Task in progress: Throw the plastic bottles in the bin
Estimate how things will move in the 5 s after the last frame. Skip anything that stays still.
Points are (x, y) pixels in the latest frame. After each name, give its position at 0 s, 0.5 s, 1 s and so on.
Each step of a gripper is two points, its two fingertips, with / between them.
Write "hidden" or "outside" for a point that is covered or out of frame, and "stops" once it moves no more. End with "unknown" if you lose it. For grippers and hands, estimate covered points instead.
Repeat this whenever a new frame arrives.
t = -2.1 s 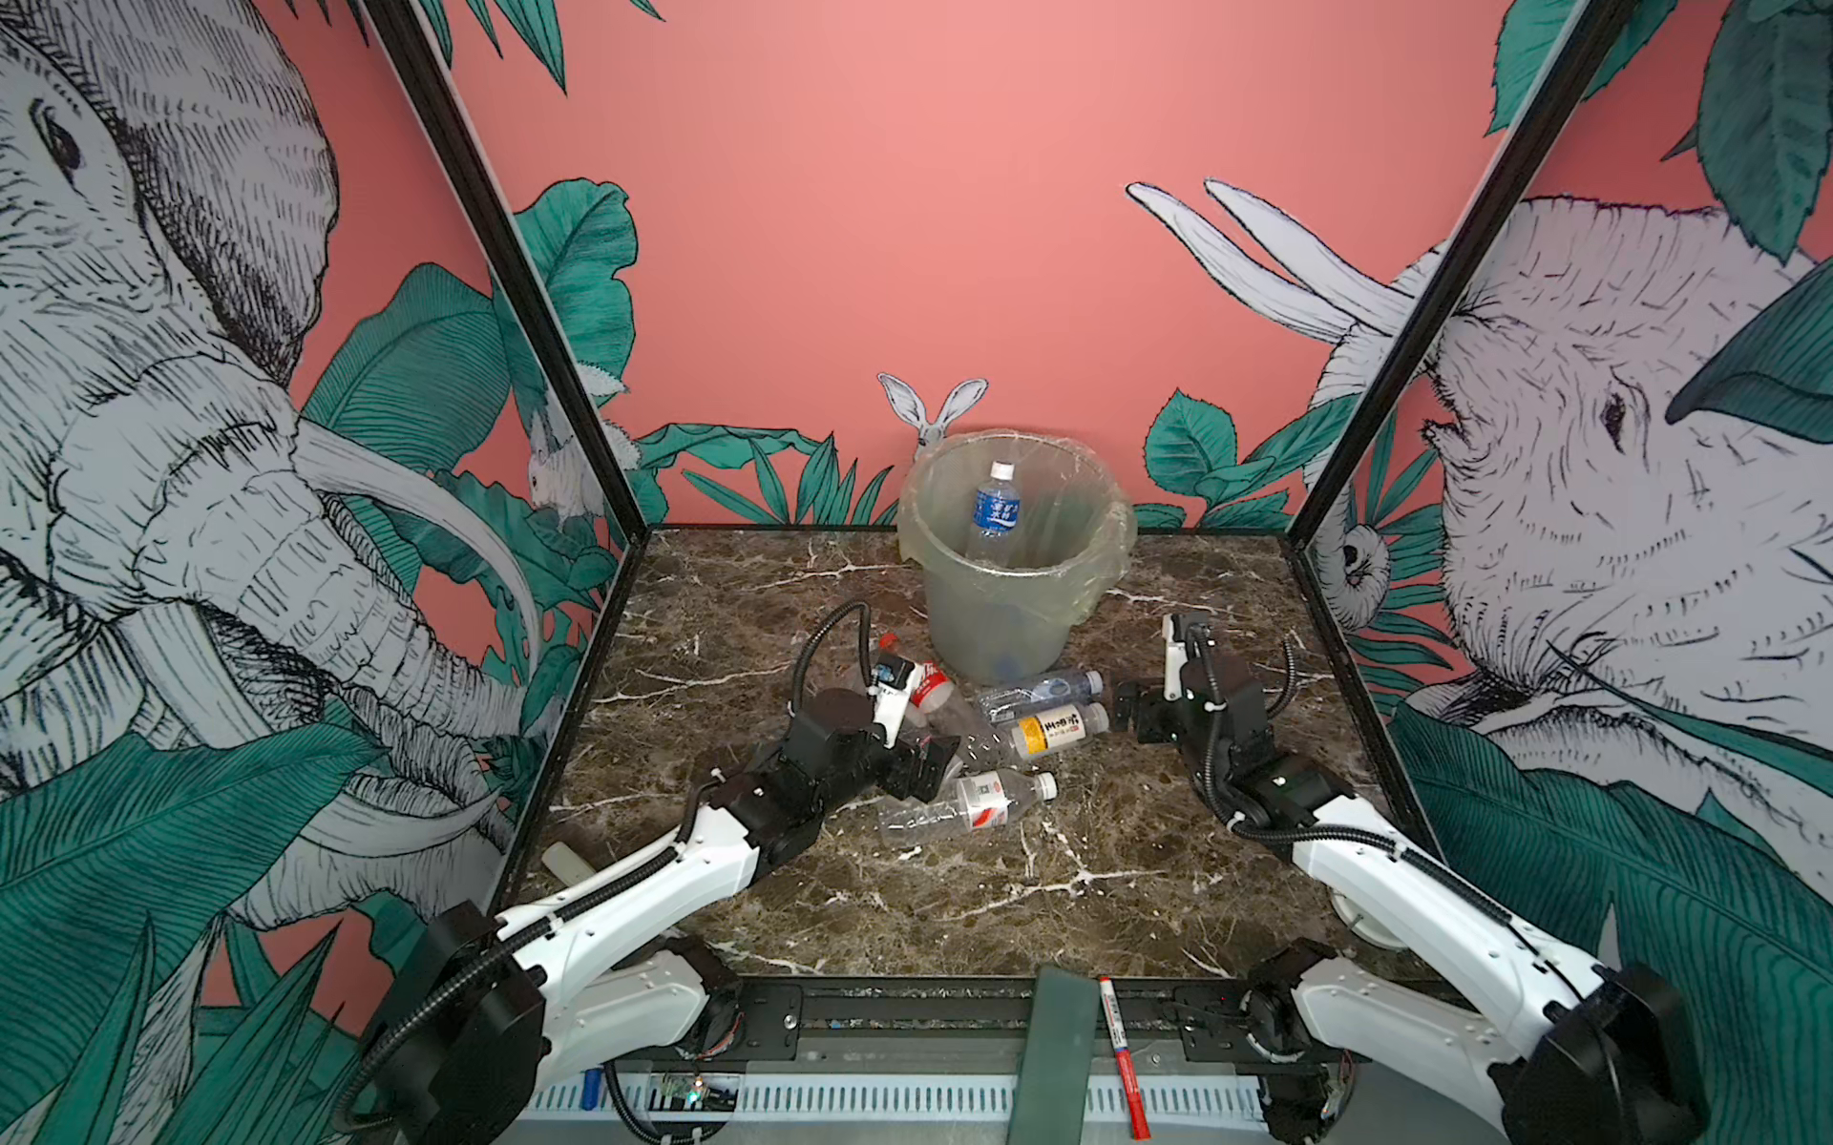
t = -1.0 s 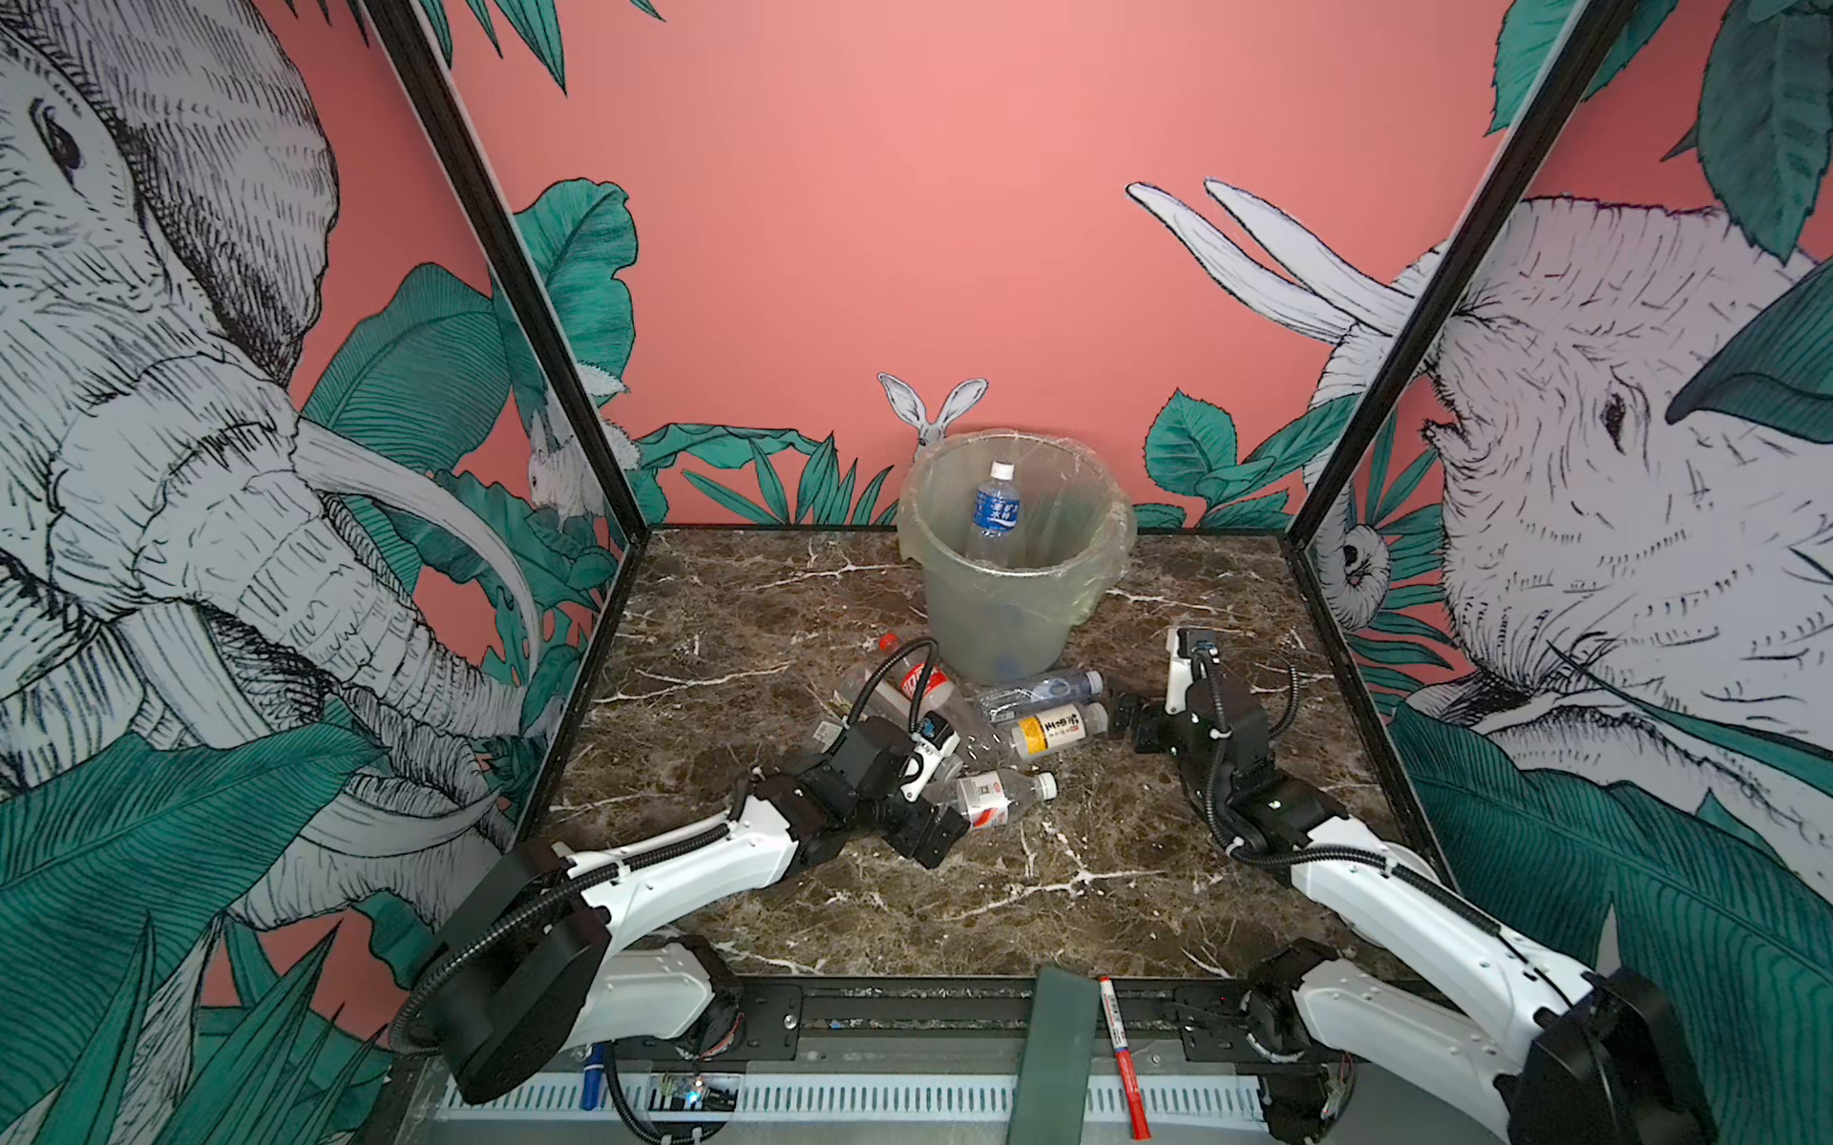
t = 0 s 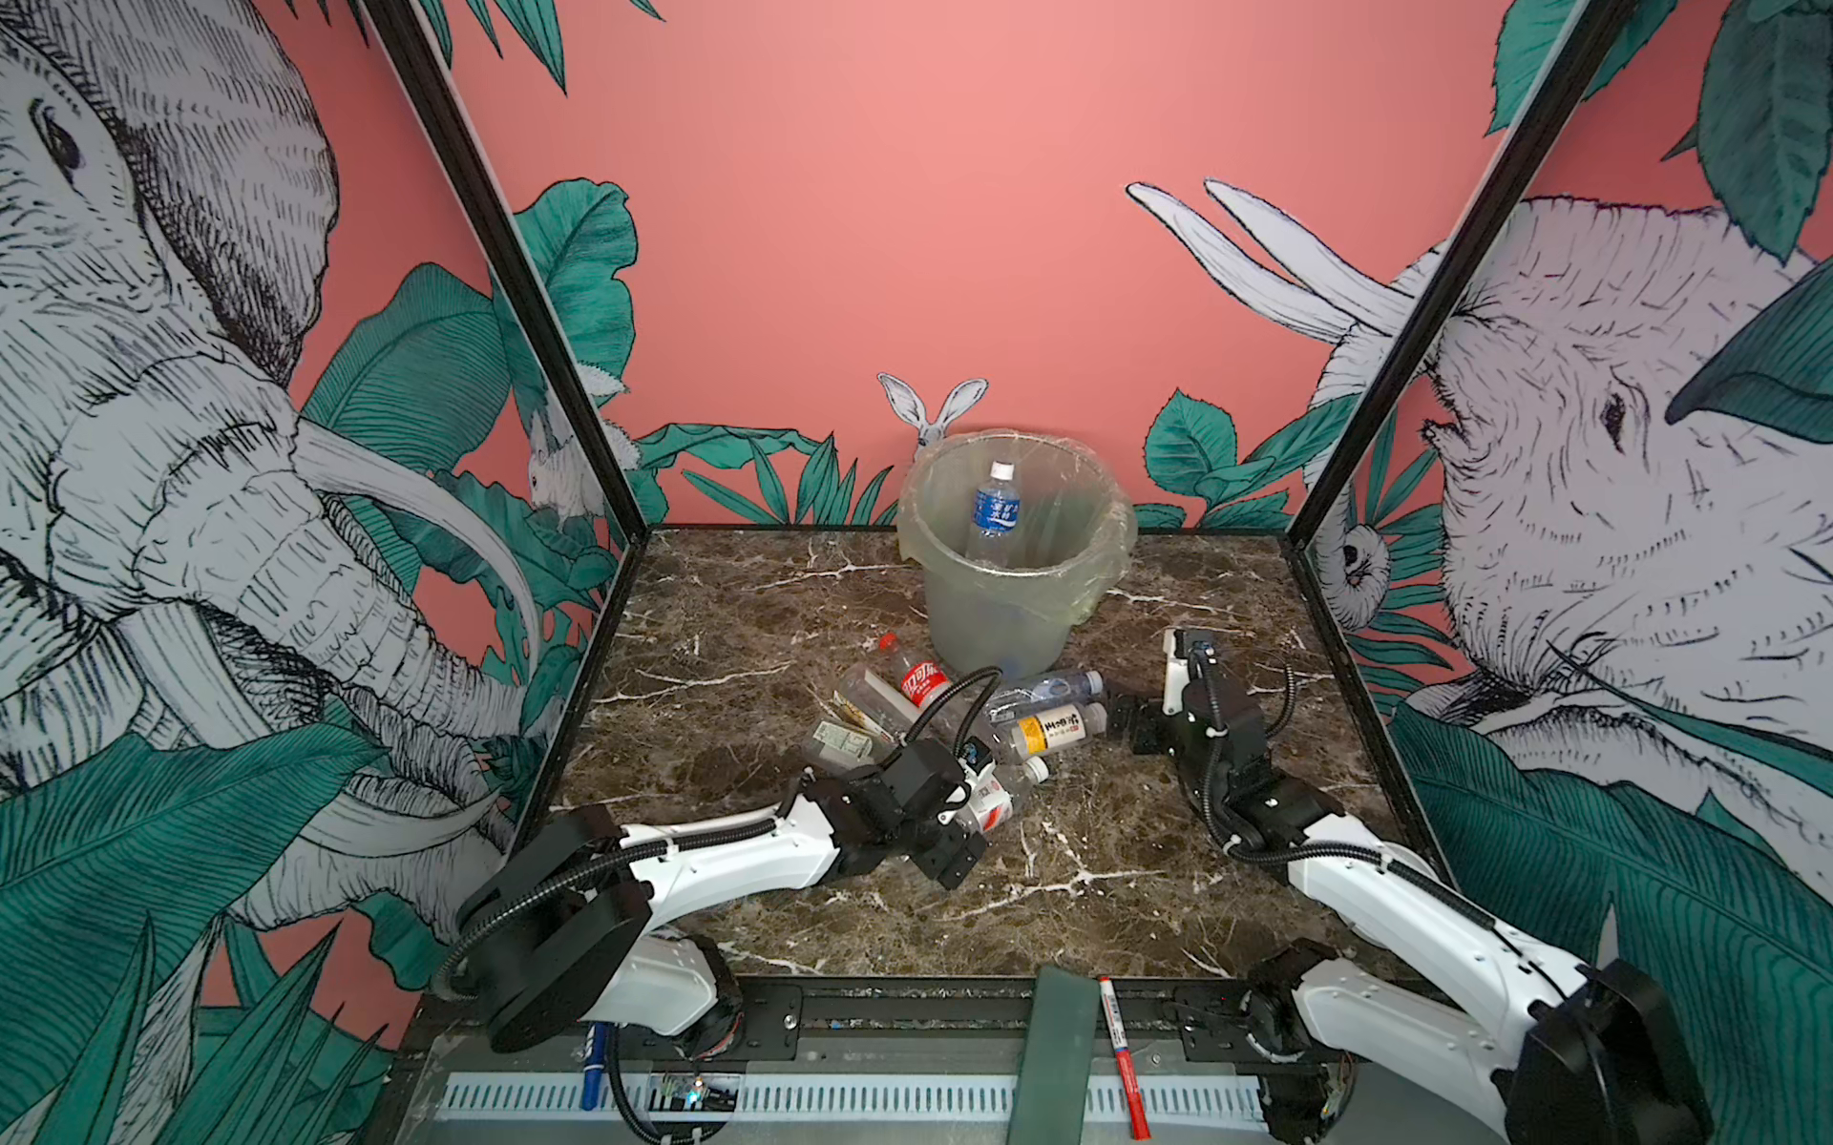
clear bottle with red and white label: (974, 810) (974, 813) (974, 815) (974, 818) (947, 824) (966, 718) (1002, 585) (1030, 490) (1022, 552) stops
left gripper: (959, 882)/(965, 813) (962, 869)/(955, 805) (962, 872)/(954, 807) (957, 871)/(949, 812) (932, 881)/(921, 822) (956, 771)/(951, 712) (994, 632)/(997, 574) (1015, 537)/(1024, 481) (962, 618)/(974, 567) (920, 733)/(931, 684) (916, 761)/(928, 710)
right gripper: (1128, 753)/(1114, 698) (1126, 753)/(1112, 698) (1126, 753)/(1111, 698) (1126, 753)/(1109, 698) (1124, 753)/(1108, 698) (1119, 751)/(1104, 696) (1115, 749)/(1099, 693) (1111, 747)/(1094, 690) (1111, 747)/(1094, 690) (1094, 747)/(1080, 693) (1063, 739)/(1051, 690)

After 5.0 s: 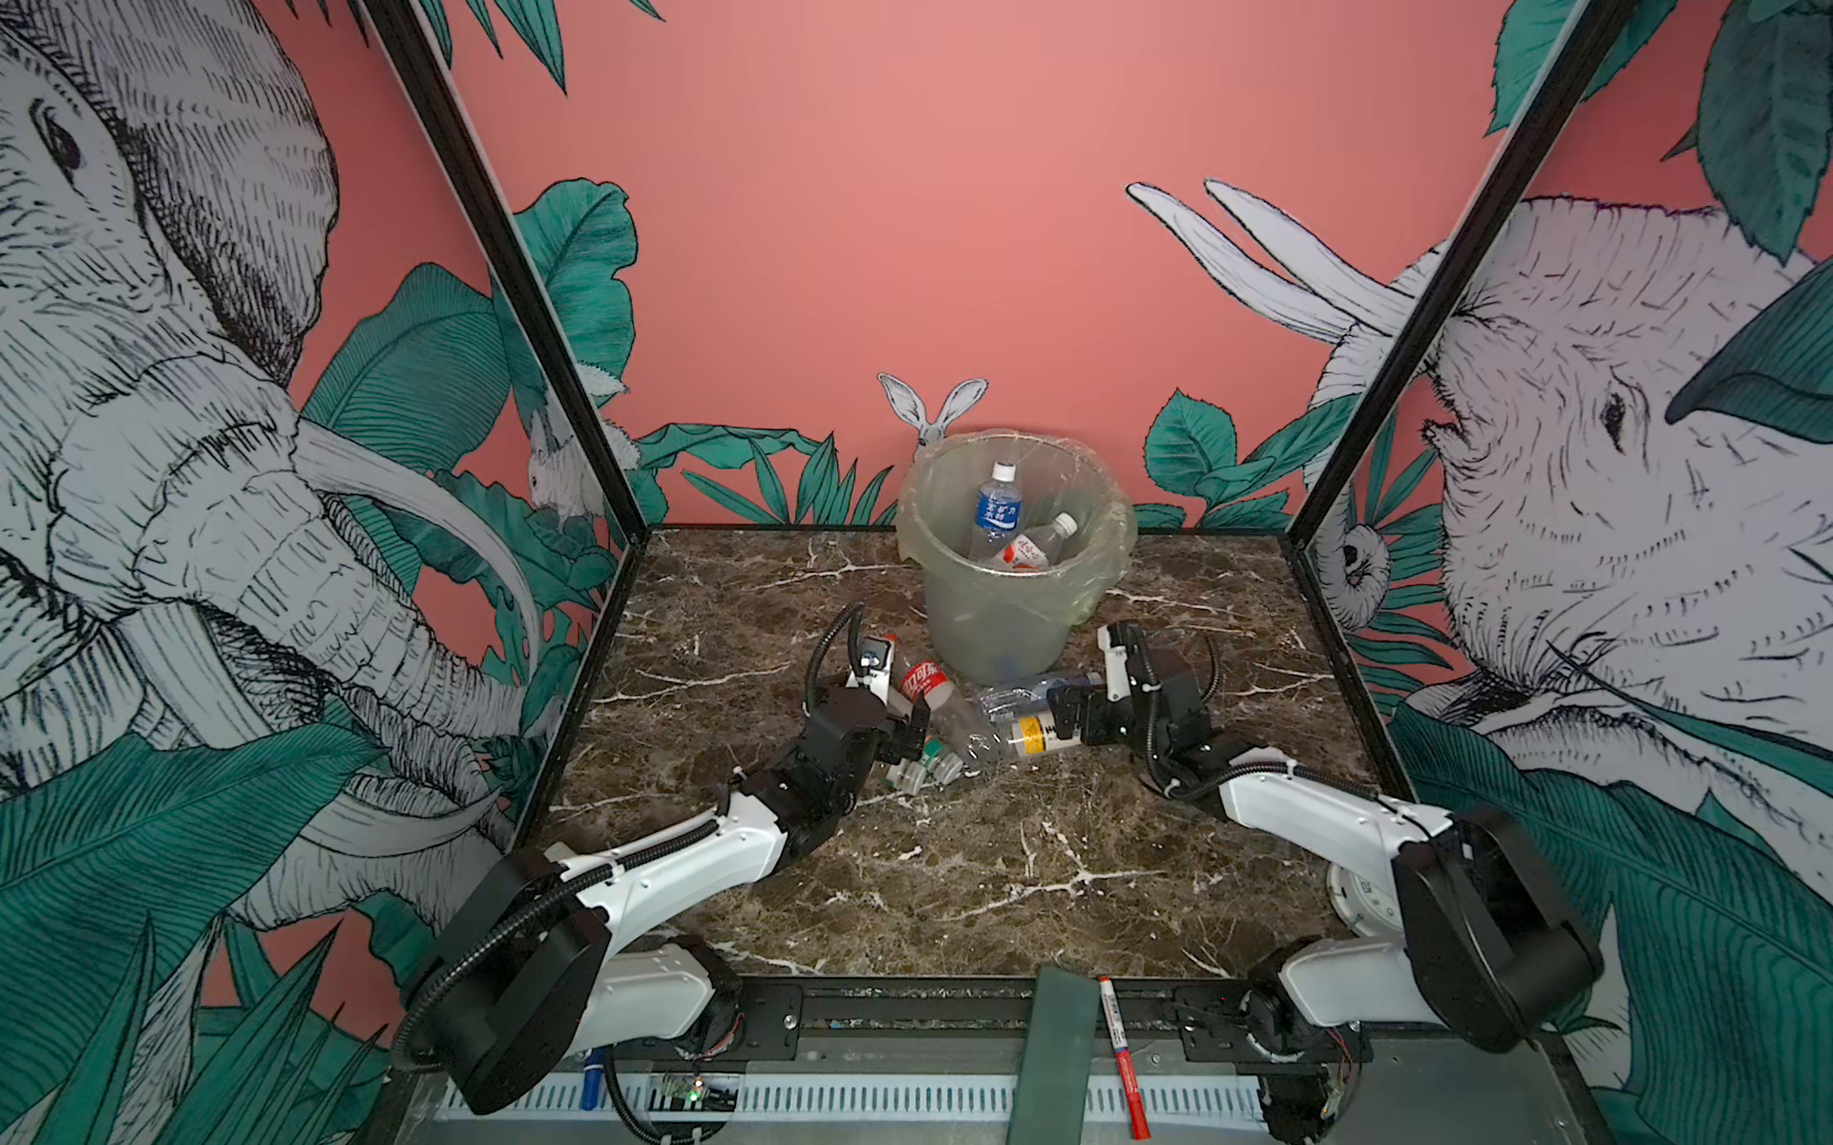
clear bottle with yellow label: (1031, 736) (1031, 736) (1028, 739) (1027, 741) (1022, 740) (1022, 745) (1022, 749) (1023, 754) (1031, 768) stops
right gripper: (1063, 739)/(1051, 690) (1048, 730)/(1037, 681) (1037, 744)/(1023, 693) (1025, 746)/(1013, 697) (1025, 755)/(1011, 707) (1025, 764)/(1010, 717) (1021, 761)/(1007, 712) (1022, 764)/(1007, 717) (1035, 779)/(1021, 732) (1050, 792)/(1040, 744) (1048, 800)/(1040, 752)

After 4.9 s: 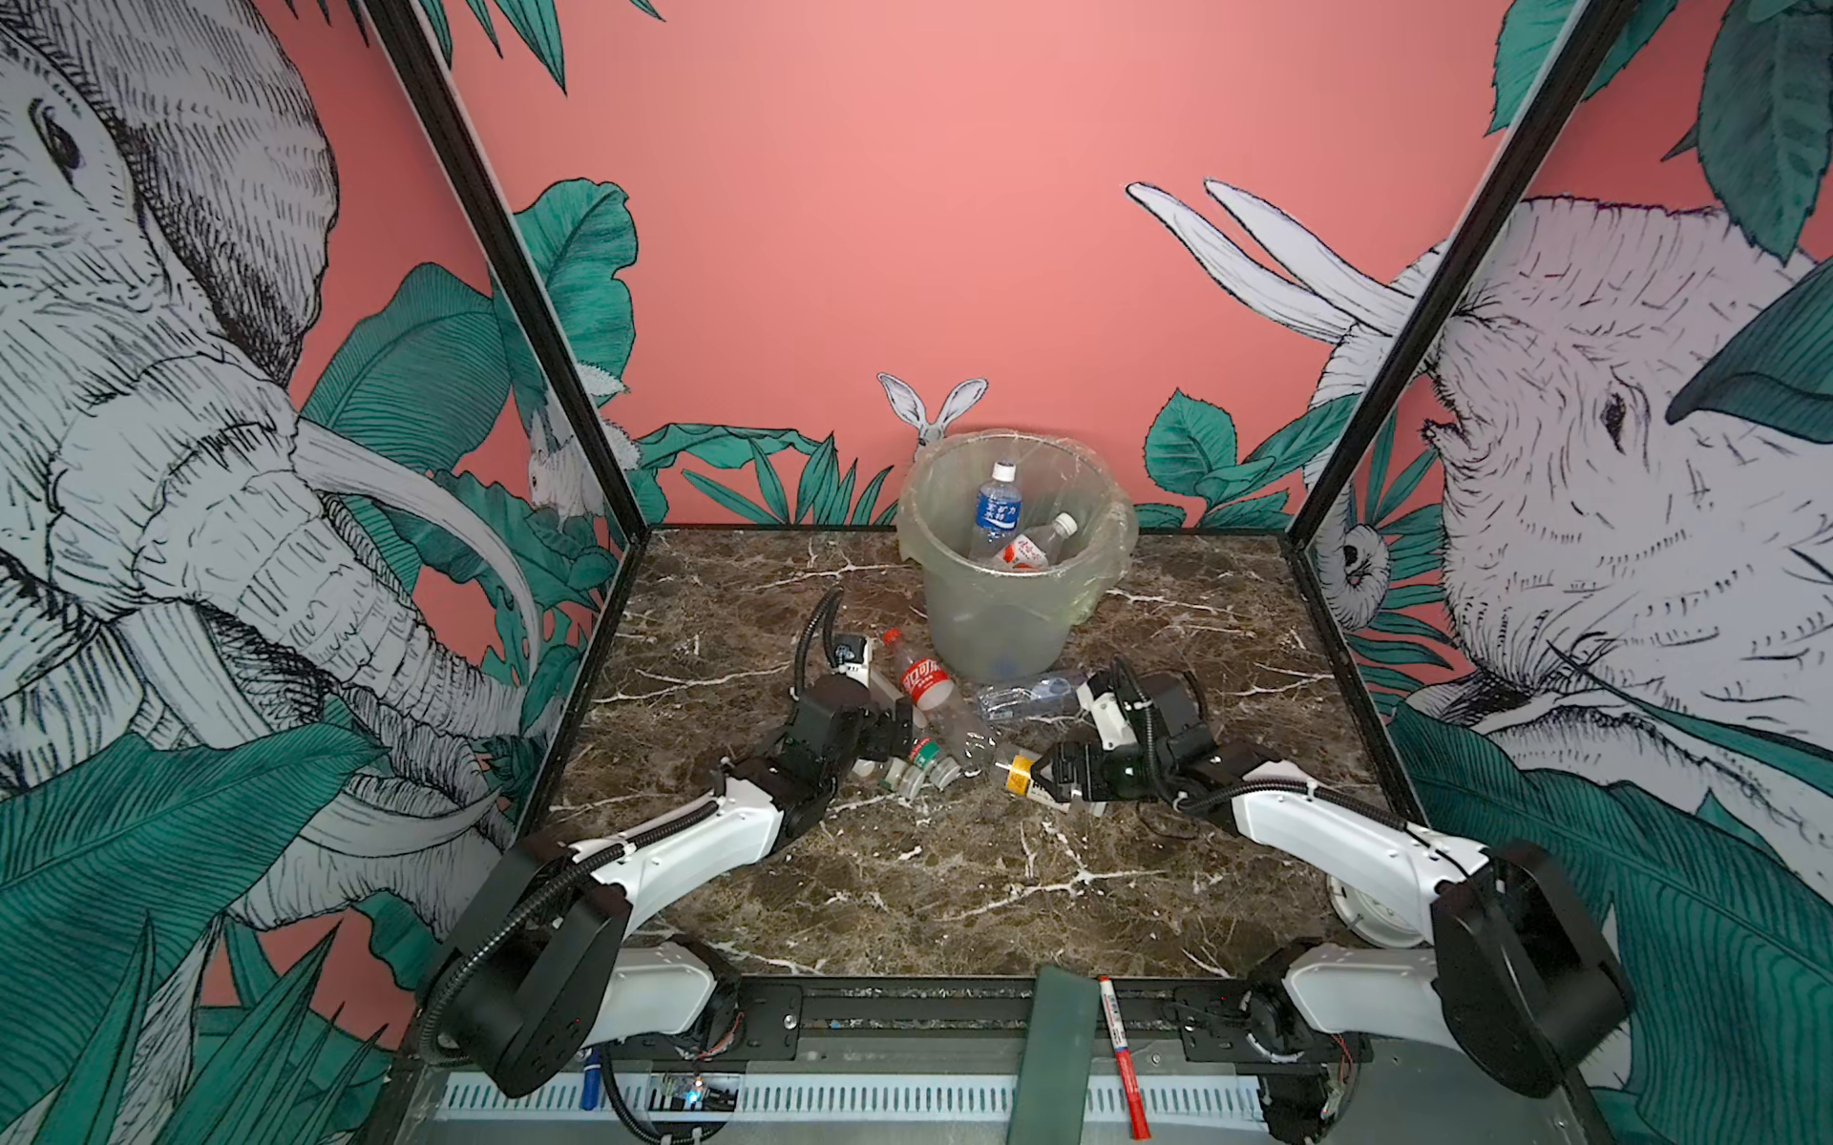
clear bottle with yellow label: (1034, 776) (1034, 799) (1034, 827) (1034, 853) (1036, 860) (1043, 858) (1053, 850) (1063, 843) (1088, 777) (1072, 630) (1034, 490)
right gripper: (1048, 801)/(1042, 753) (1045, 796)/(1028, 750) (1029, 851)/(1004, 807) (1017, 879)/(990, 836) (1019, 884)/(1020, 833) (1021, 883)/(1041, 836) (1029, 878)/(1057, 834) (1045, 869)/(1074, 828) (1080, 826)/(1095, 775) (1061, 670)/(1087, 627) (1049, 493)/(1060, 437)

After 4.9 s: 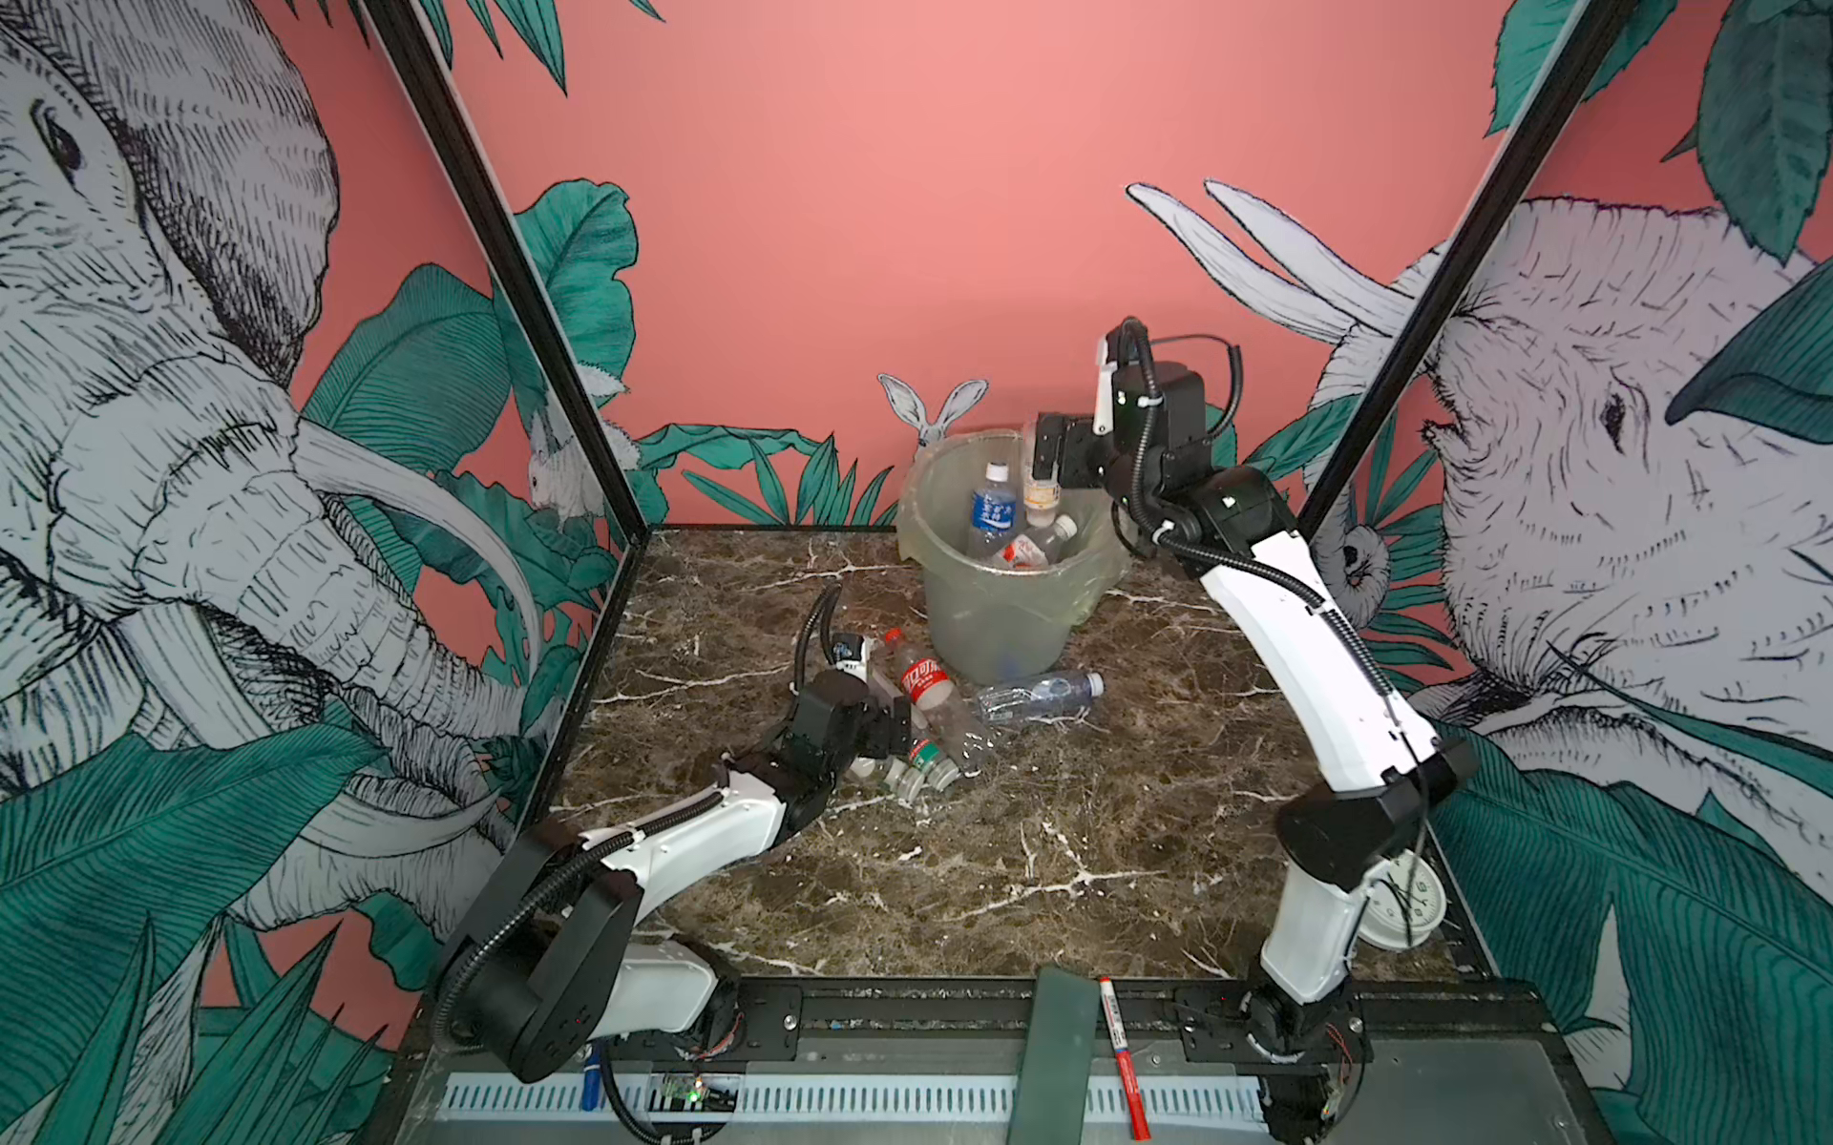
clear bottle with yellow label: (1042, 481) (1000, 527) (1012, 519) stops
left gripper: (905, 759)/(911, 707) (905, 759)/(911, 707) (905, 759)/(911, 707) (887, 756)/(893, 702) (878, 772)/(903, 725) (873, 785)/(909, 739) (869, 790)/(907, 746) (859, 792)/(895, 752) (836, 797)/(875, 764) stops
right gripper: (1034, 475)/(1048, 421) (1111, 567)/(1105, 501) (1093, 677)/(1087, 620) (1080, 732)/(1072, 677) stops

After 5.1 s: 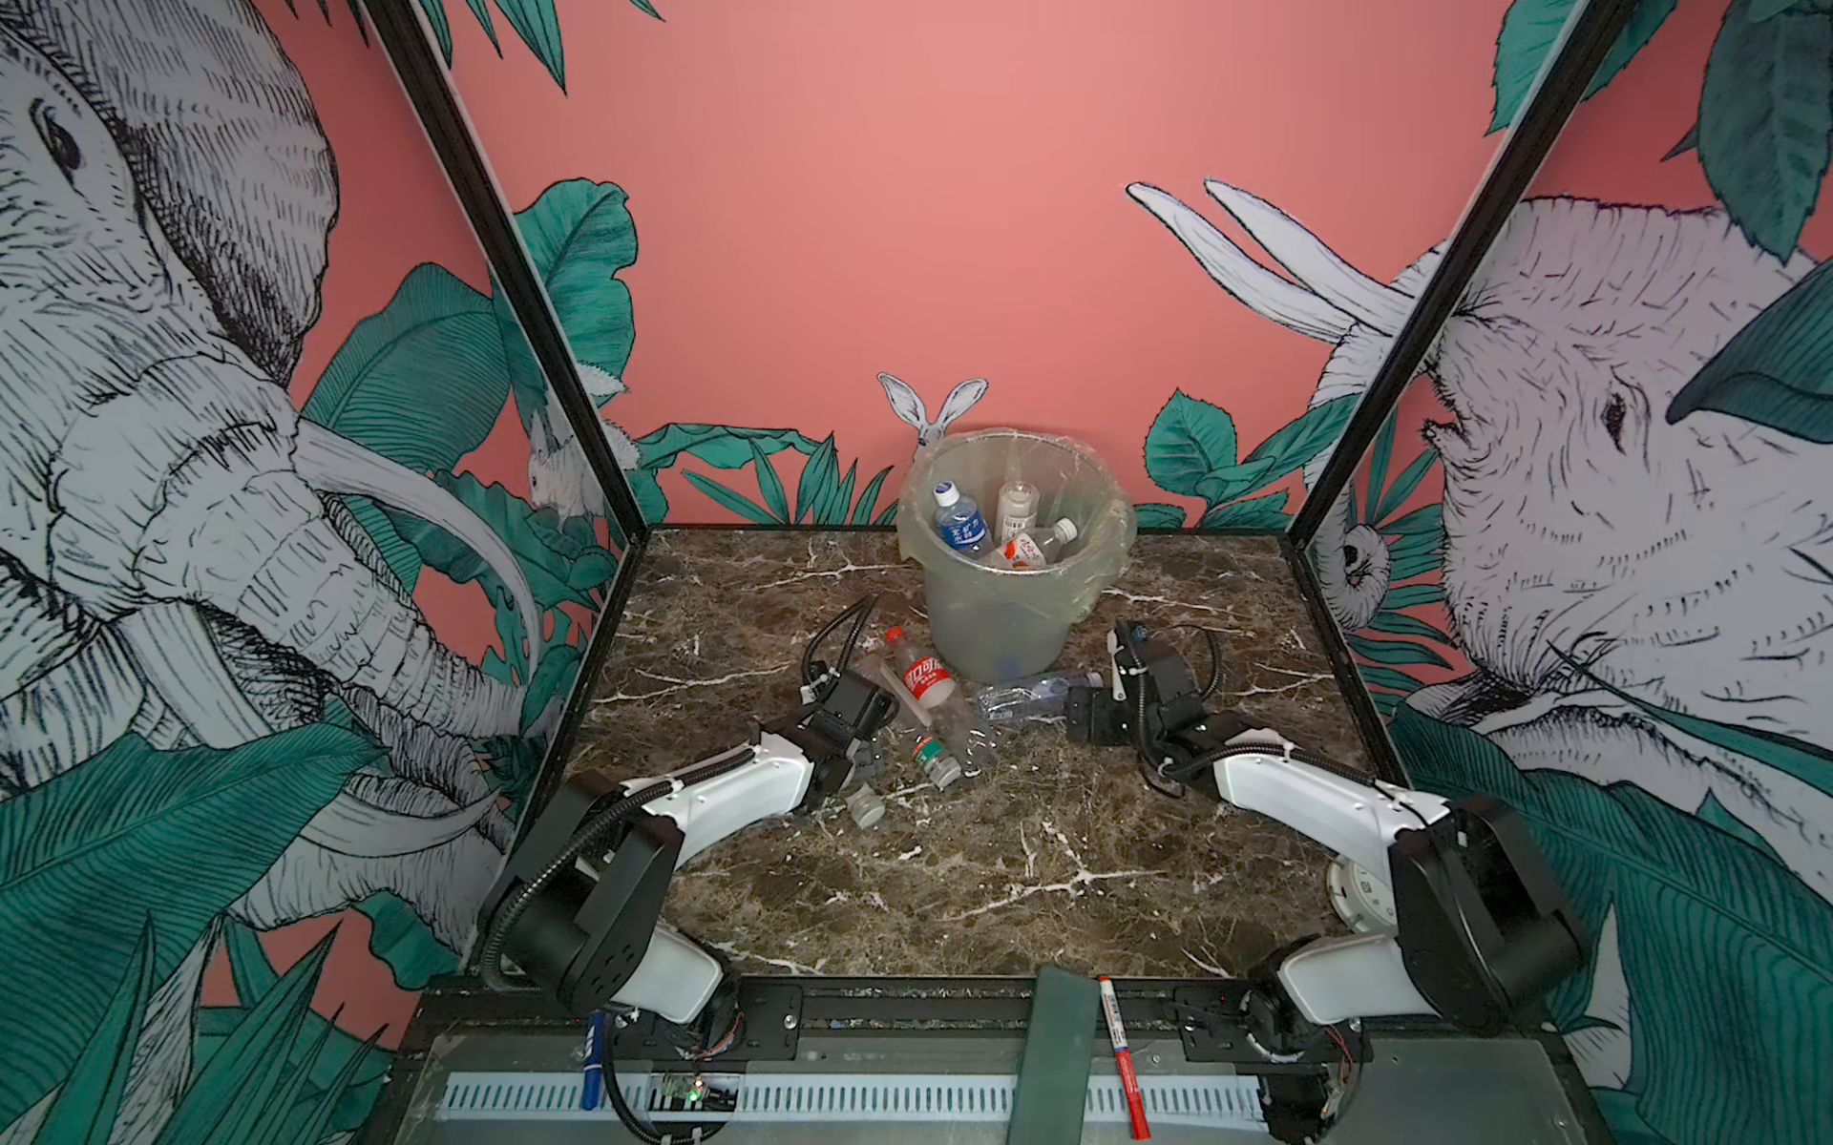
clear bottle with white label: (845, 767) (836, 770) (836, 770) (834, 772) (833, 782) (852, 744) (889, 641) hidden hidden hidden hidden
left gripper: (825, 793)/(871, 767) (813, 781)/(862, 773) (813, 781)/(862, 773) (811, 784)/(860, 778) (811, 791)/(857, 785) (832, 773)/(872, 747) (876, 688)/(911, 641) (904, 627)/(929, 573) (910, 632)/(923, 570) (904, 697)/(912, 647) (875, 721)/(882, 673)
right gripper: (1071, 741)/(1068, 687) (1071, 741)/(1068, 687) (1068, 741)/(1066, 687) (1068, 741)/(1066, 687) (1068, 741)/(1066, 687) (1068, 741)/(1066, 687) (1068, 741)/(1066, 687) (1067, 739)/(1064, 685) (1066, 736)/(1063, 682) (1031, 752)/(1024, 700) (964, 770)/(947, 721)

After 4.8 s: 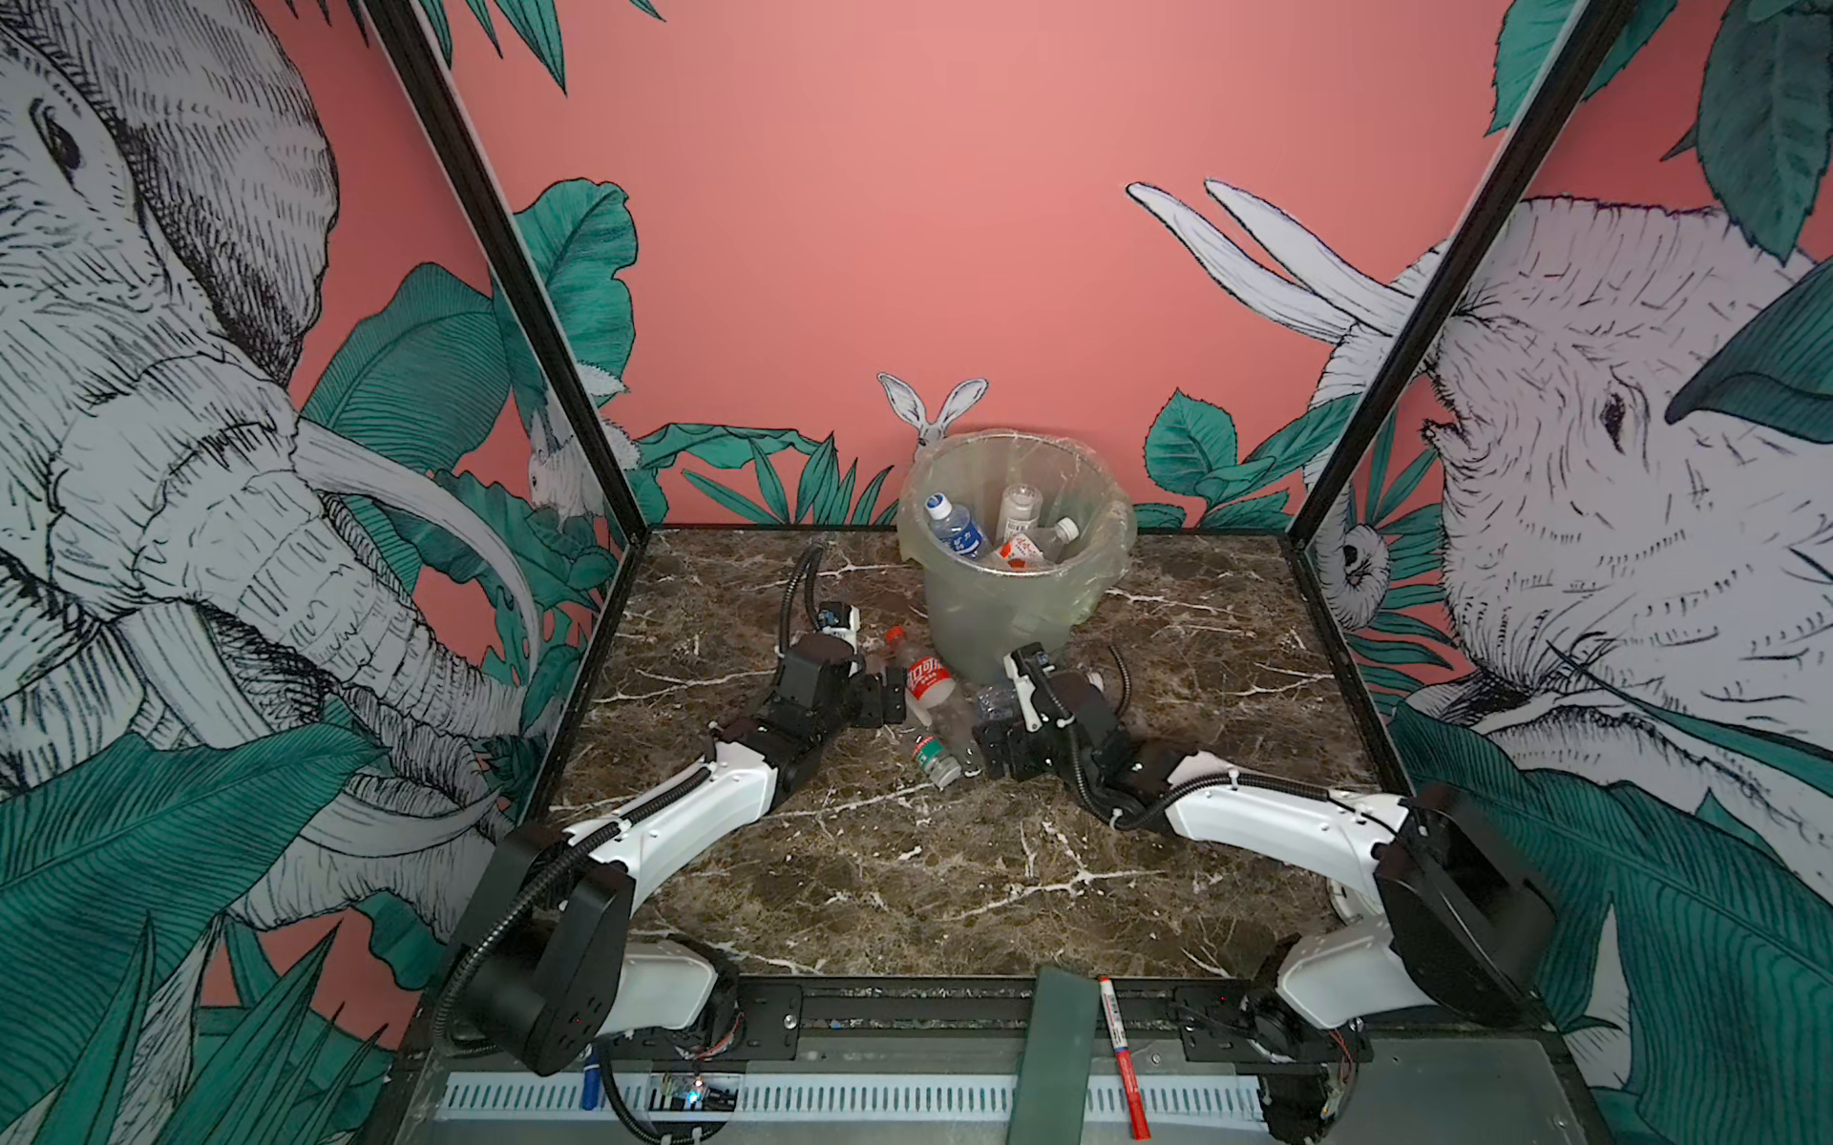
clear bottle with green band: (902, 721) (902, 721) (902, 721) (902, 721) (902, 721) (902, 721) (903, 723) (905, 727) (931, 756) (986, 781) (1026, 726)
left gripper: (899, 721)/(905, 673) (839, 721)/(848, 673) (818, 726)/(826, 680) (812, 726)/(819, 680) (810, 725)/(816, 679) (808, 724)/(813, 678) (808, 724)/(814, 678) (811, 724)/(816, 678) (829, 720)/(835, 673) (866, 722)/(871, 674) (886, 727)/(894, 680)
right gripper: (988, 776)/(974, 727) (928, 761)/(908, 713) (887, 745)/(877, 696) (877, 739)/(878, 694) (874, 736)/(887, 695) (871, 733)/(897, 696) (872, 737)/(901, 698) (876, 741)/(908, 704) (914, 776)/(941, 736) (977, 811)/(1002, 769) (1017, 762)/(1047, 721)

